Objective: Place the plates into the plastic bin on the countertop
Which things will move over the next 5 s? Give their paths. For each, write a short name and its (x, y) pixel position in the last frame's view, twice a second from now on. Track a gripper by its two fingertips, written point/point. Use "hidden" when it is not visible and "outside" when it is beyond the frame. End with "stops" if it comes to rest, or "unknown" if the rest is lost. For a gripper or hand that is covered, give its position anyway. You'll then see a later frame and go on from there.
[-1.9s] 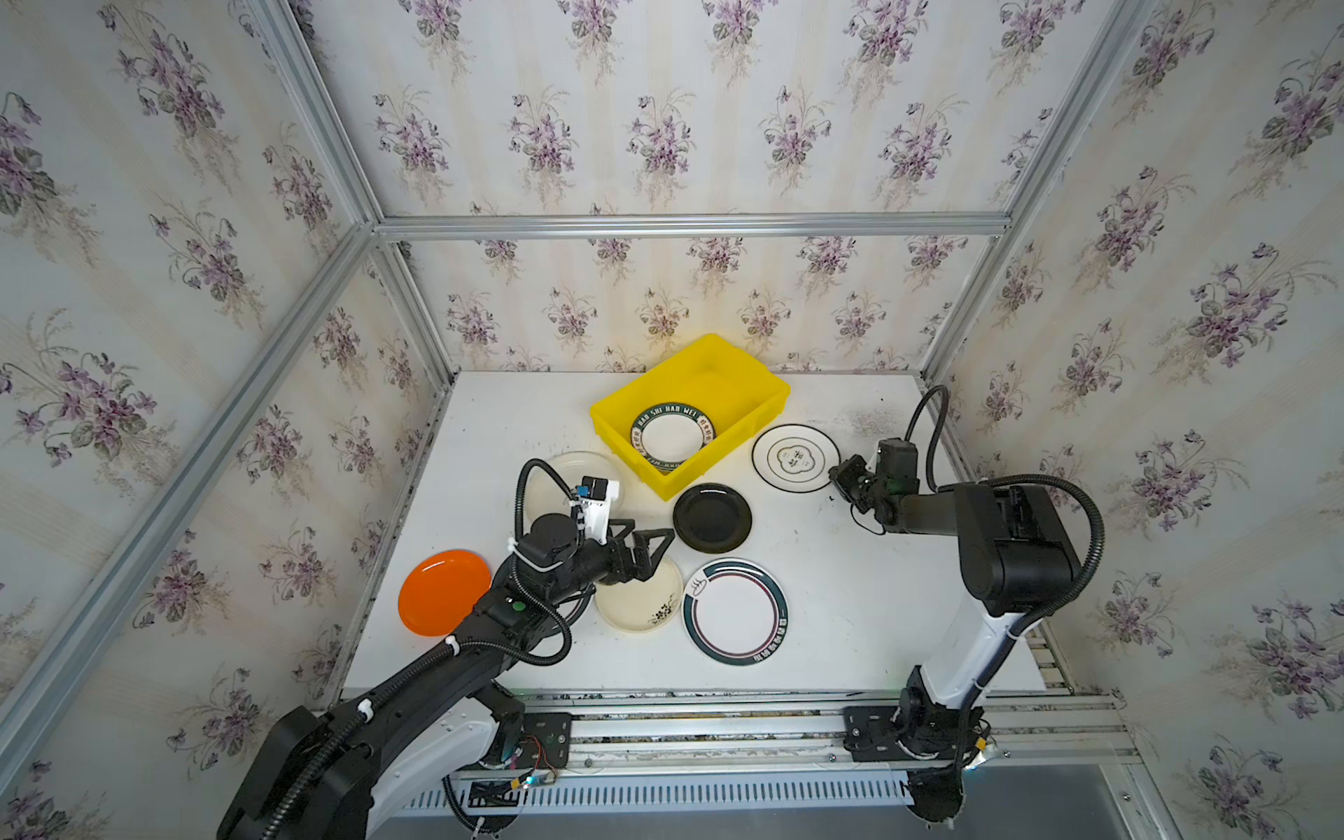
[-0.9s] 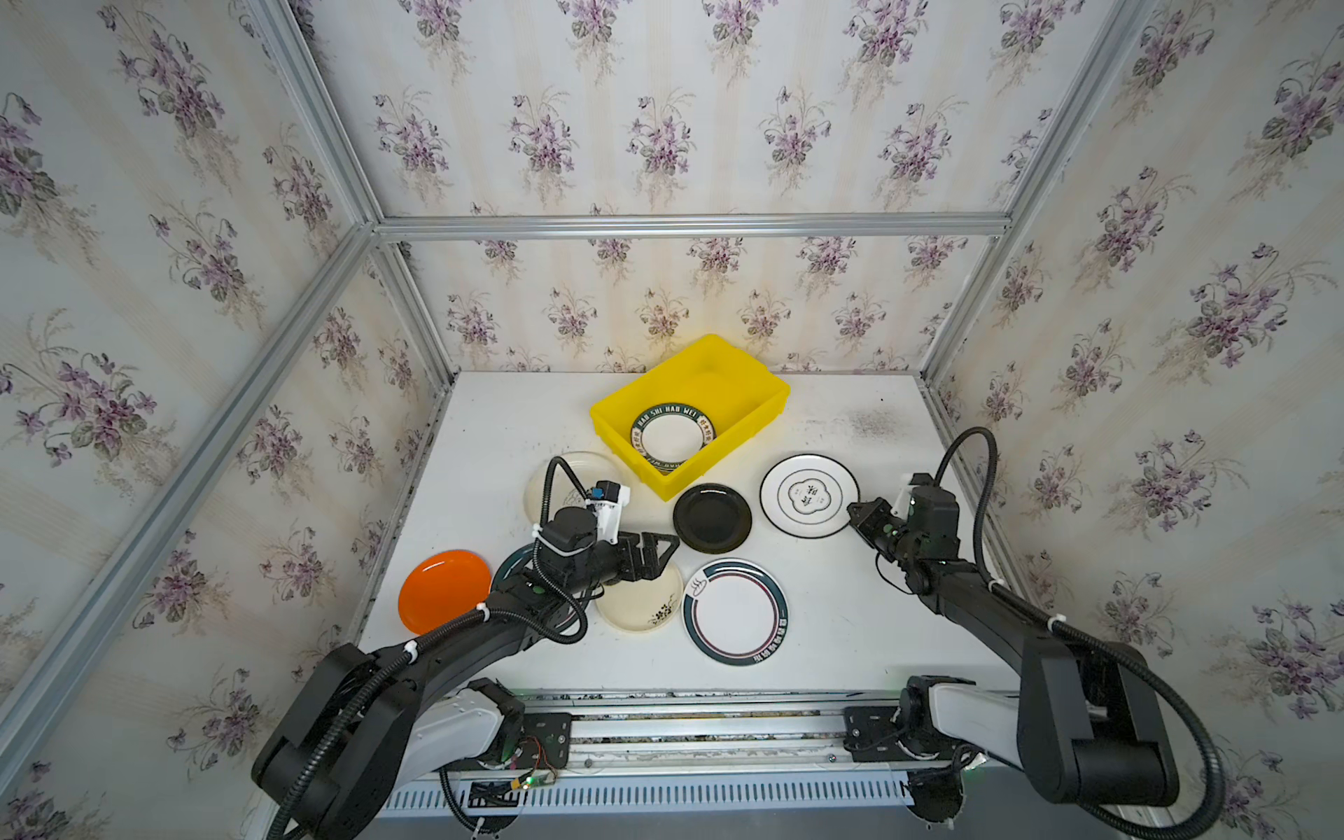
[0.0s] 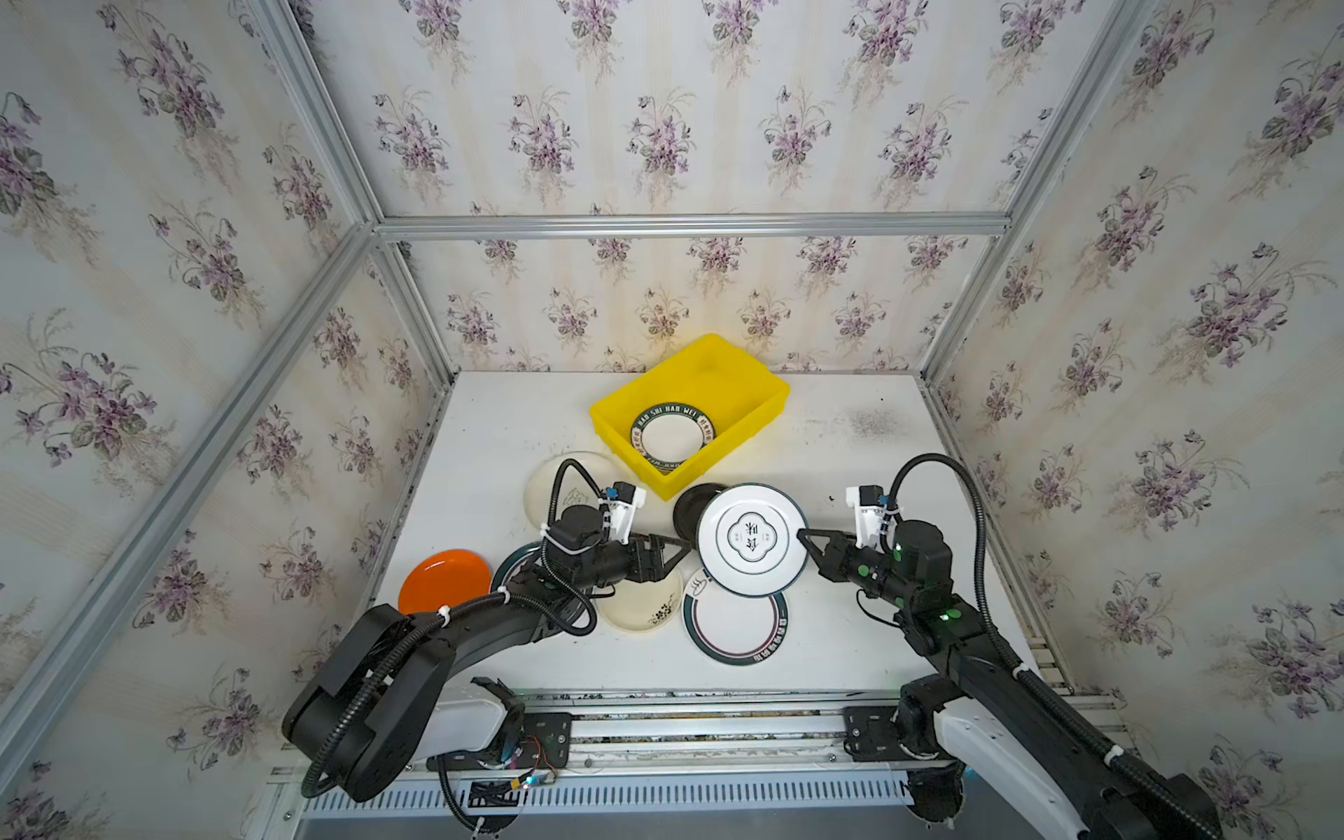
white plate with thin dark rim: (752, 540) (734, 543) (720, 546) (719, 545) (714, 527) (684, 467) (663, 413) (665, 403) (668, 416) (667, 426) (666, 432)
robot's left gripper: (665, 544)/(690, 548) (672, 545)/(689, 549) (683, 548)/(686, 548) (683, 548)/(685, 548) (680, 535)/(683, 536) (645, 467)/(648, 467) (634, 414)/(638, 413) (640, 402)/(644, 402) (643, 418)/(646, 417) (639, 416)/(653, 414) (614, 415)/(659, 407)
robot's right gripper: (797, 534)/(799, 534) (772, 533)/(774, 532) (761, 533)/(764, 533) (749, 530)/(770, 526) (760, 537)/(784, 537) (762, 543)/(789, 541) (762, 551)/(787, 550) (774, 549)/(798, 551) stops

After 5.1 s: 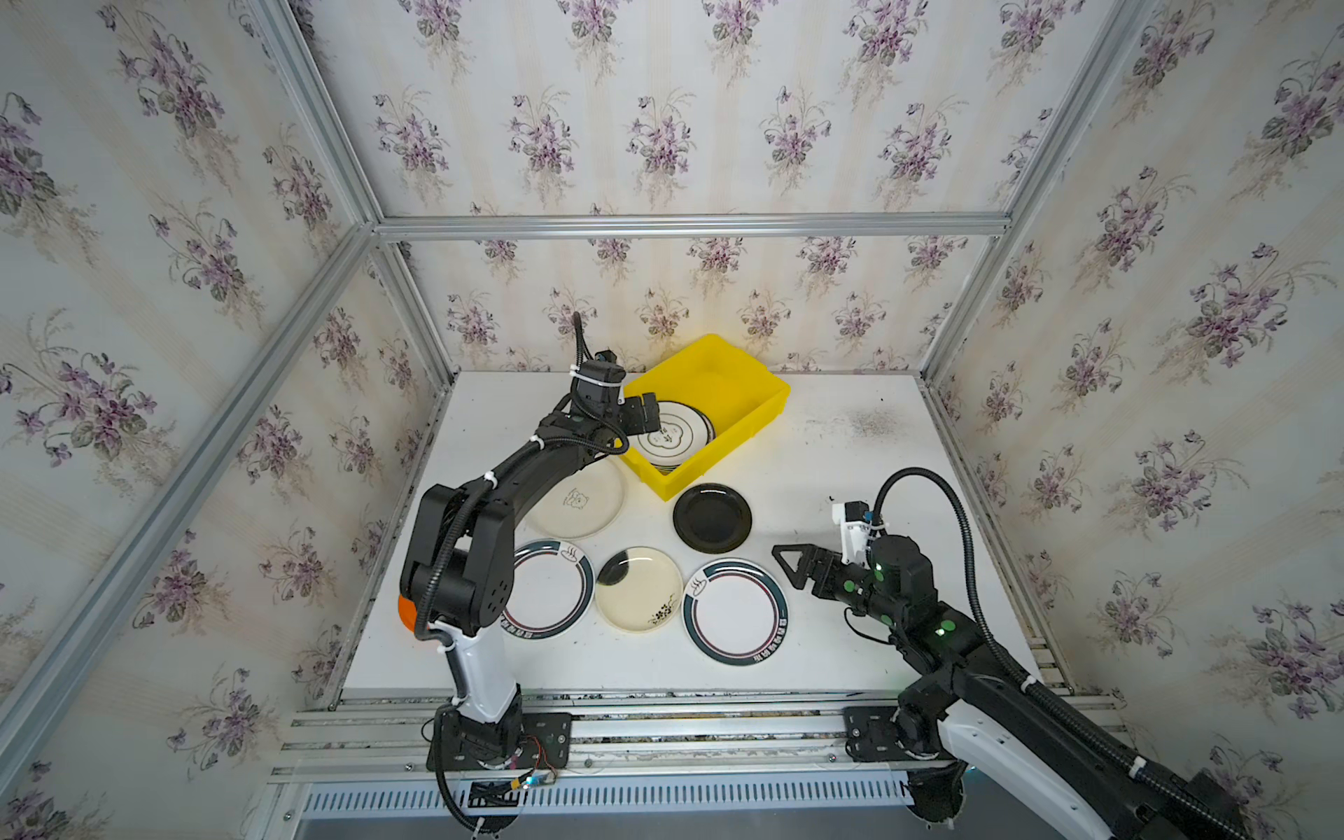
white plate with green lettered rim: (735, 611) (735, 611) (735, 611) (735, 611) (735, 611) (735, 611) (734, 608) (731, 601) (748, 572) (754, 549) (746, 538)
robot's left gripper: (612, 414)/(657, 407) (606, 414)/(655, 408) (587, 464)/(638, 458) (565, 507)/(616, 503) (575, 520)/(625, 518) (598, 519)/(643, 525) (603, 519)/(648, 528) (604, 521)/(649, 529) (613, 525)/(656, 533) (624, 525)/(664, 536) (666, 536)/(690, 548)
robot's right gripper: (773, 550)/(800, 557) (779, 557)/(809, 565) (782, 574)/(814, 582) (784, 587)/(818, 595) (786, 604)/(805, 609) (781, 611)/(795, 615) (777, 607)/(782, 608) (777, 594)/(779, 595) (801, 567)/(803, 567) (806, 550)/(809, 552) (793, 542)/(794, 544)

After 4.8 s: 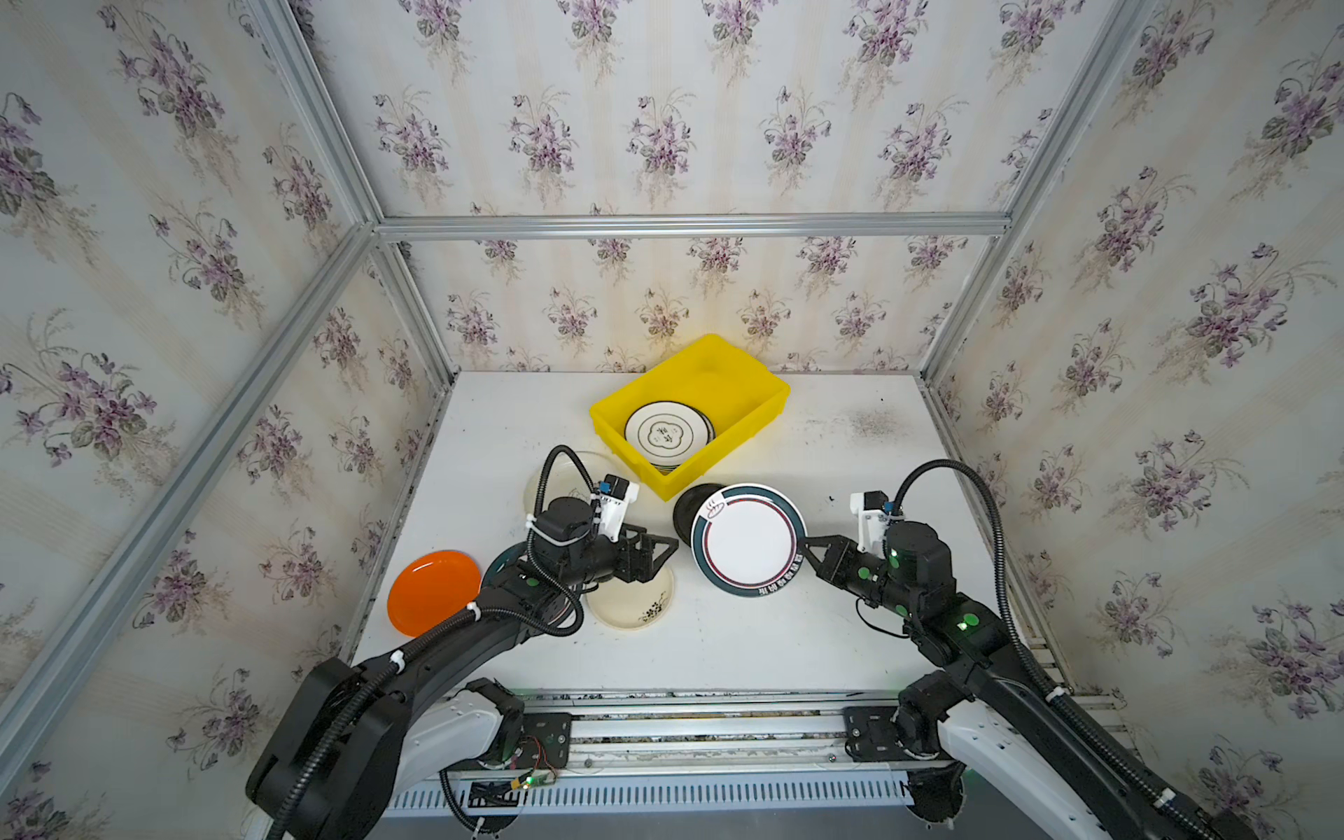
white plate with green lettered rim: (748, 540) (742, 538) (737, 544) (725, 538) (705, 513) (680, 466) (657, 403) (667, 409) (672, 433) stops
robot's left gripper: (647, 533)/(677, 545) (676, 537)/(697, 549) (691, 542)/(694, 543) (684, 546)/(687, 547) (676, 540)/(678, 541) (641, 471)/(644, 471) (625, 418)/(628, 417) (637, 413)/(640, 413) (634, 414)/(645, 412) (629, 401)/(649, 399) (624, 433)/(656, 433)
robot's right gripper: (798, 542)/(801, 543) (793, 537)/(795, 538) (782, 543)/(786, 545) (773, 526)/(795, 535) (781, 535)/(807, 544) (784, 542)/(813, 551) (789, 548)/(818, 556) (793, 552)/(823, 561) stops

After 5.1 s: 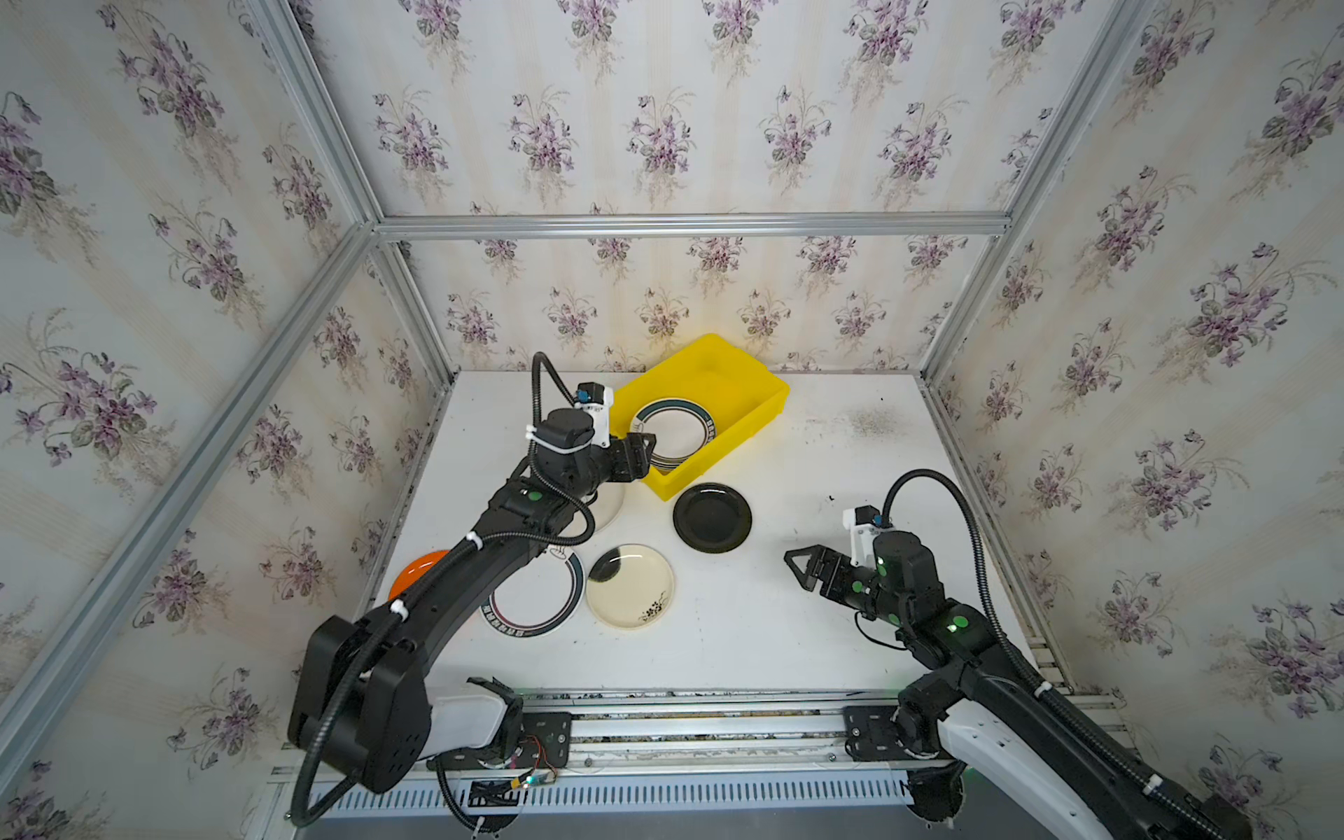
black plate: (712, 517) (712, 517) (712, 517) (712, 517) (710, 517) (711, 513) (723, 506) (735, 499) (736, 480) (732, 455) (704, 429)
robot's left gripper: (618, 440)/(655, 439) (609, 467)/(653, 467) (617, 499)/(656, 496) (616, 500)/(653, 494) (621, 510)/(657, 504) (621, 515)/(658, 508) (620, 521)/(658, 513) (619, 521)/(658, 515) (619, 519)/(657, 514) (619, 513)/(657, 508) (615, 524)/(653, 518)
robot's right gripper: (785, 557)/(815, 569) (769, 551)/(799, 562) (758, 543)/(787, 553) (752, 552)/(776, 559) (737, 535)/(754, 542) (740, 528)/(743, 529) (759, 529)/(761, 531) (767, 523)/(769, 525) (783, 497)/(785, 499) (776, 477)/(778, 478) (737, 439)/(739, 441)

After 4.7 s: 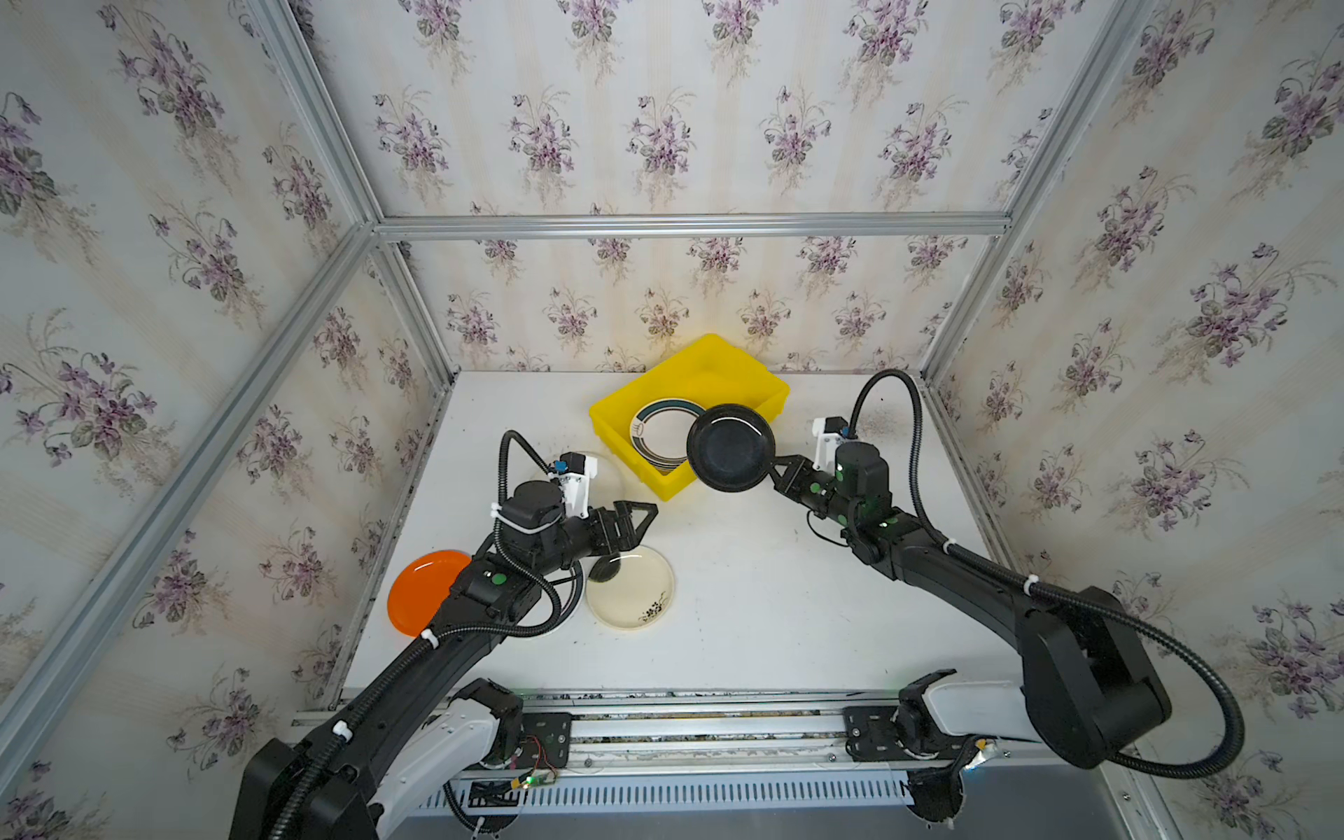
black plate: (731, 447) (691, 420) (680, 395) (673, 405) (672, 410) (672, 416) (670, 428) stops
robot's left gripper: (618, 515)/(656, 509) (610, 527)/(649, 521) (600, 540)/(641, 535) (587, 538)/(632, 536) (583, 540)/(629, 538) (579, 542)/(626, 540) (576, 544)/(624, 542) (571, 543)/(619, 540) (549, 542)/(601, 535) (533, 535)/(586, 520) (534, 522)/(586, 504)
robot's right gripper: (764, 461)/(767, 463) (726, 429)/(729, 430) (714, 403)/(717, 404) (704, 407)/(708, 408) (704, 409)/(707, 410) (701, 414)/(705, 415) (689, 414)/(713, 415) (693, 398)/(725, 399) (707, 395)/(742, 394) (752, 450)/(804, 440) (783, 501)/(836, 489)

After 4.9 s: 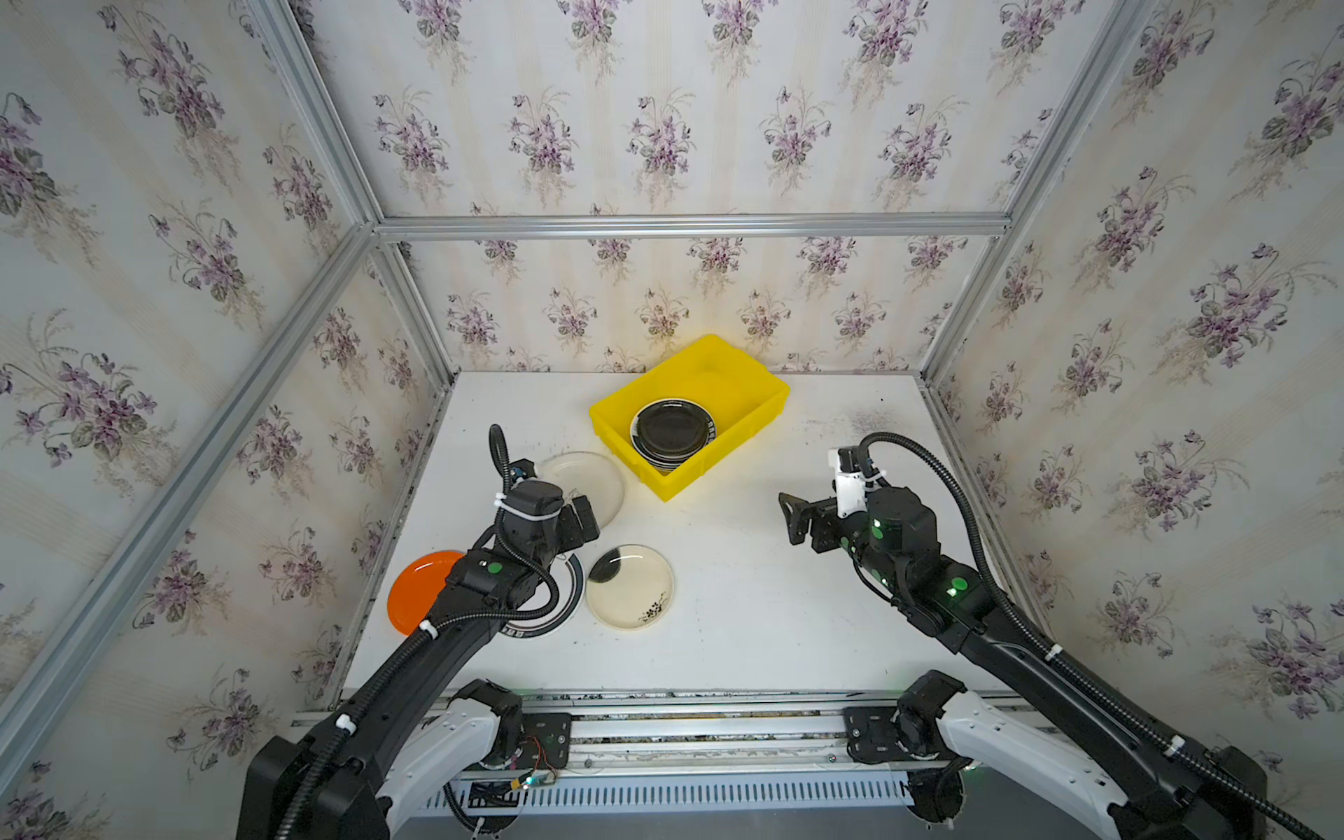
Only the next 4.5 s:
robot's left gripper: (536, 523)/(588, 505) (529, 527)/(577, 505) (514, 526)/(560, 501) (516, 517)/(559, 491) (520, 517)/(561, 491) (523, 521)/(557, 496) (529, 519)/(547, 503) (534, 517)/(542, 509) stops
robot's right gripper: (781, 496)/(833, 483) (790, 540)/(839, 531) (792, 553)/(842, 545) stops

